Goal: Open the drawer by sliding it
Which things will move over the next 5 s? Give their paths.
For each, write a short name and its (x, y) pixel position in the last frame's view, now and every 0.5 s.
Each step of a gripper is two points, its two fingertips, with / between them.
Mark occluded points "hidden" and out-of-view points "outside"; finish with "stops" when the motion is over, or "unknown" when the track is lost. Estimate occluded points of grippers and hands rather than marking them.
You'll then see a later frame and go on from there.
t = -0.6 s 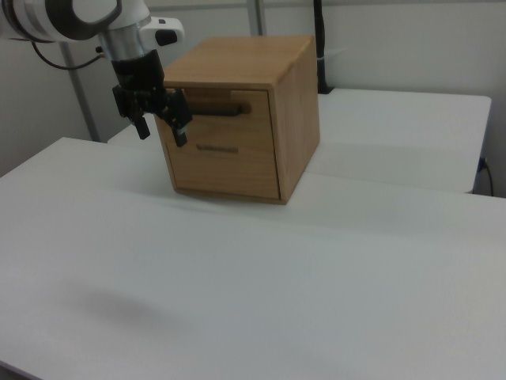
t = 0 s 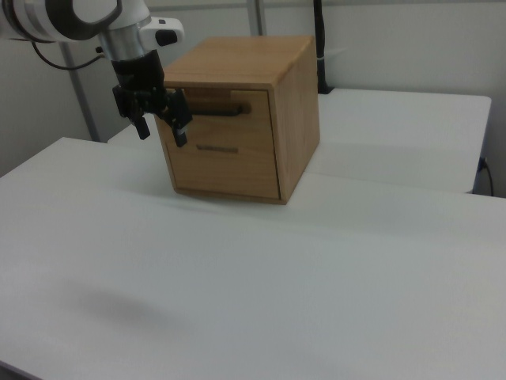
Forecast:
wooden drawer with black handle: (228, 103) (228, 103) (228, 103) (228, 103) (228, 103) (228, 103) (228, 103) (228, 103) (228, 103) (220, 112) (211, 122)
gripper: (182, 144)/(148, 138) (182, 144)/(149, 138) (181, 145)/(154, 134) (179, 135)/(176, 109) (196, 123)/(200, 104) (208, 124)/(211, 110) (214, 120)/(216, 110) (218, 120)/(220, 109) (224, 119)/(225, 112) (219, 123)/(220, 118) (205, 138)/(206, 134)

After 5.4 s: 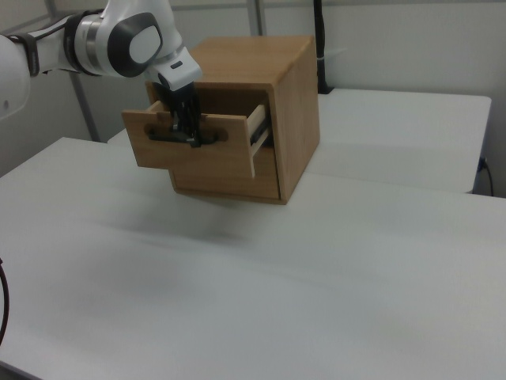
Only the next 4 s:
wooden drawer with black handle: (204, 129) (198, 136) (192, 143) stops
gripper: (198, 146)/(199, 142) (188, 155)/(190, 151) (179, 165)/(180, 162) (175, 169)/(177, 166) (168, 179)/(177, 160) (159, 162)/(169, 139) (156, 153)/(153, 132) (157, 147)/(131, 135) (183, 149)/(150, 146)

